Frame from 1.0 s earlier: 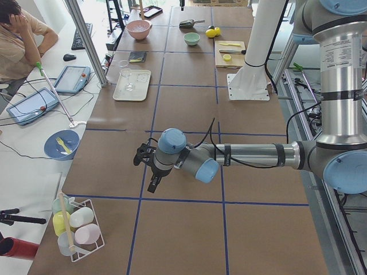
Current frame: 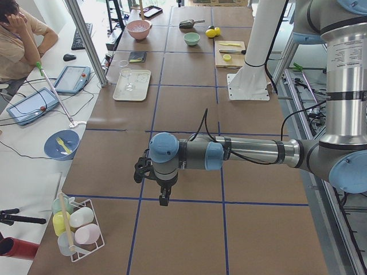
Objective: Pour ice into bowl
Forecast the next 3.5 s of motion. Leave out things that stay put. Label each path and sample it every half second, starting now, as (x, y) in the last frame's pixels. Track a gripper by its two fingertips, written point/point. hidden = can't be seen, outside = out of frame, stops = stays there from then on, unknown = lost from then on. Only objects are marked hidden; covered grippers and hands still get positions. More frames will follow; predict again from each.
robot's left gripper: (166, 201)/(171, 180) (166, 202)/(171, 181) (162, 201)/(168, 181) (166, 205)/(171, 184) (167, 207)/(172, 186) (173, 210)/(177, 189) (181, 213)/(183, 191) (183, 213)/(184, 191)

